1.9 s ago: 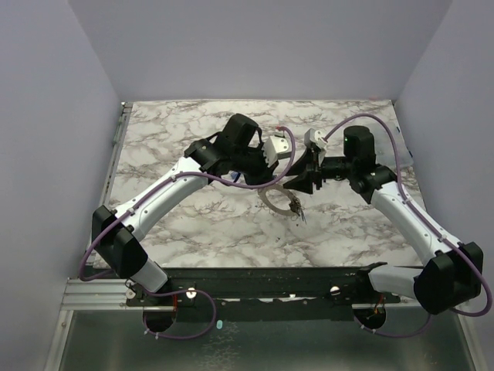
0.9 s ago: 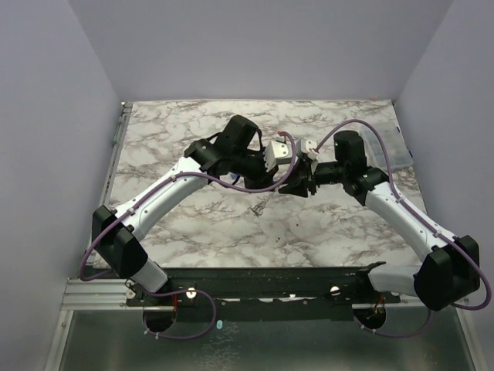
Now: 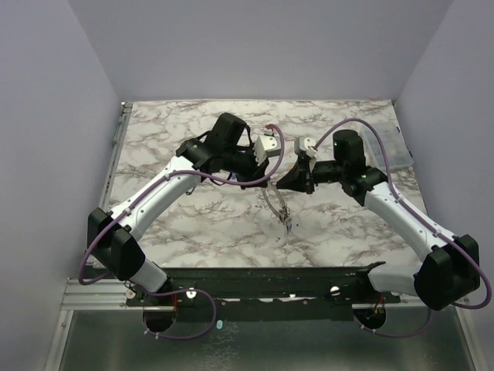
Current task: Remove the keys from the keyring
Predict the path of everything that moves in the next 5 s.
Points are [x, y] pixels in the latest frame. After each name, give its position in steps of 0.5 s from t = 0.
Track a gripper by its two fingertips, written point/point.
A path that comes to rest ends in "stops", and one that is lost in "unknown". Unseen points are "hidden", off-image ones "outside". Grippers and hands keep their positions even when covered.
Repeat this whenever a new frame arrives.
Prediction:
large metal keyring with tagged keys: [275, 201] [271, 194] [266, 188] [267, 193] [278, 190] [278, 179] [271, 186] [275, 186] [281, 181] [272, 184] [262, 187]
robot's left gripper: [267, 183]/[267, 184] [264, 184]/[264, 185] [264, 184]/[265, 185] [264, 182]/[264, 183] [265, 175]/[265, 176] [268, 171]/[269, 172] [271, 176]/[272, 177] [274, 180]/[274, 181] [269, 176]/[269, 177] [269, 172]/[269, 173] [263, 166]/[263, 167]
robot's right gripper: [277, 184]/[277, 184] [276, 182]/[276, 182] [273, 172]/[273, 172] [273, 173]/[273, 172] [279, 172]/[279, 171] [282, 169]/[282, 168] [280, 170]/[280, 170] [281, 171]/[281, 170] [282, 170]/[282, 170] [277, 167]/[277, 167] [270, 178]/[272, 167]

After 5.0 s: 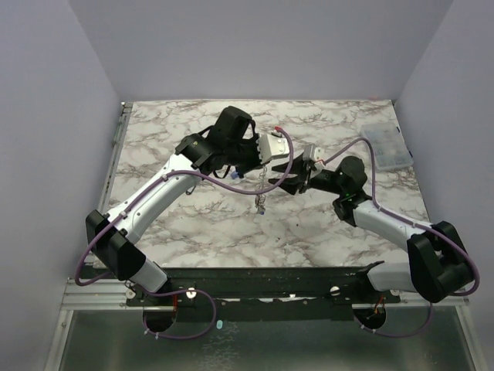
large metal keyring with tagged keys: [262, 187] [259, 176] [264, 195] [270, 201] [275, 205] [280, 207] [282, 207] [281, 207] [276, 207] [274, 208] [274, 210]
robot's left gripper: [262, 165]/[262, 167] [259, 163]/[259, 164] [257, 175]/[257, 176] [268, 177]/[267, 178] [271, 178]/[270, 179] [275, 179]/[274, 180] [274, 180]/[273, 181] [267, 183]/[267, 184] [269, 182]/[268, 183] stops
robot's right gripper: [269, 178]/[272, 167] [275, 179]/[277, 165] [280, 182]/[280, 169] [280, 185]/[280, 176] [278, 186]/[278, 178] [275, 188]/[274, 182] [274, 185]/[274, 184] [274, 184]/[274, 183] [276, 183]/[276, 182] [276, 188]/[276, 180] [275, 191]/[275, 183]

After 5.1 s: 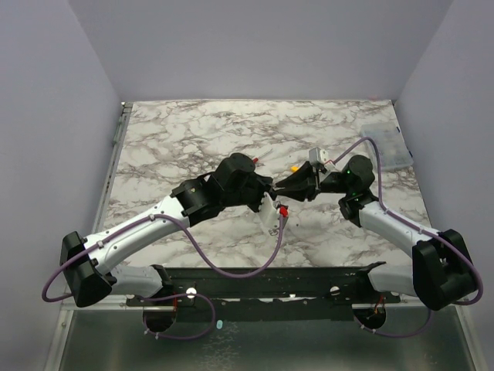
robot's left gripper: [272, 182]/[272, 183] [271, 183]/[271, 184] [268, 185]/[268, 186] [267, 187]/[267, 188] [270, 182]/[269, 183] [274, 184]/[274, 185] [273, 186]/[273, 187] [273, 186]/[273, 187] [263, 195]/[262, 196] [260, 197]/[260, 198] [265, 194]/[265, 195]
robot's right gripper: [275, 191]/[275, 185] [275, 189]/[275, 189] [275, 186]/[275, 186] [276, 185]/[276, 185] [276, 186]/[276, 183] [277, 189]/[277, 178] [277, 192]/[277, 185] [277, 190]/[277, 190] [277, 189]/[277, 189] [277, 194]/[277, 184] [276, 204]/[274, 188]

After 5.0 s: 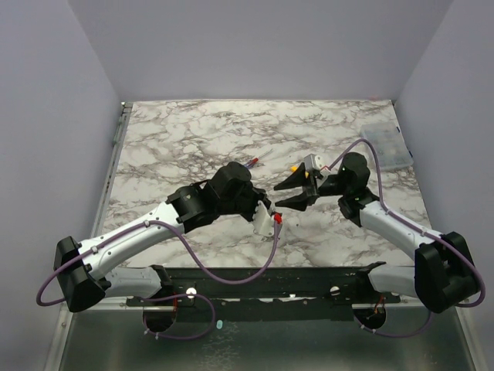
large metal keyring with tagged keys: [267, 216] [265, 216] [271, 221] [269, 220] [263, 218] [262, 214] [275, 217] [282, 227] [279, 221] [276, 213] [276, 213]
robot's left gripper: [265, 194]/[265, 195] [269, 196]/[269, 197] [269, 197]/[269, 198] [265, 199]/[264, 200] [259, 201]/[259, 202] [254, 196]/[254, 197] [213, 148]/[214, 149] [194, 162]/[195, 162] [183, 169]/[183, 169] [170, 185]/[171, 186] [170, 183]/[171, 183]
robot's right gripper: [276, 204]/[274, 188] [273, 209]/[270, 193] [271, 202]/[270, 202] [270, 202]/[270, 202] [270, 201]/[270, 201] [271, 194]/[271, 193] [282, 198]/[282, 198] [284, 212]/[284, 212] [270, 184]/[270, 184] [266, 186]/[271, 180] [273, 177]/[286, 162]

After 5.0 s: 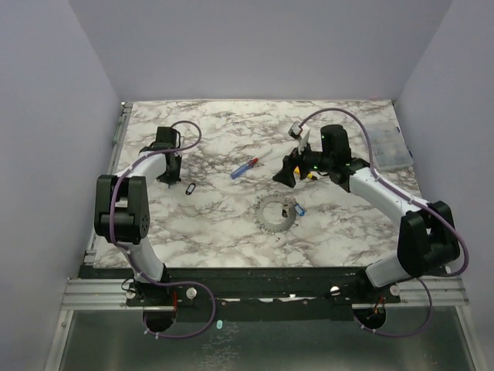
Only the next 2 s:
key with blue tag: [170, 185] [171, 186] hidden [180, 180] [180, 180]
robot's left gripper: [170, 183]/[171, 183] [173, 184]/[179, 185] [177, 185]/[189, 186] [184, 173]/[194, 175] [183, 173]/[205, 179]
robot's right gripper: [274, 177]/[286, 161] [286, 176]/[299, 159] [288, 176]/[302, 160] [288, 176]/[302, 160] [294, 174]/[308, 160]

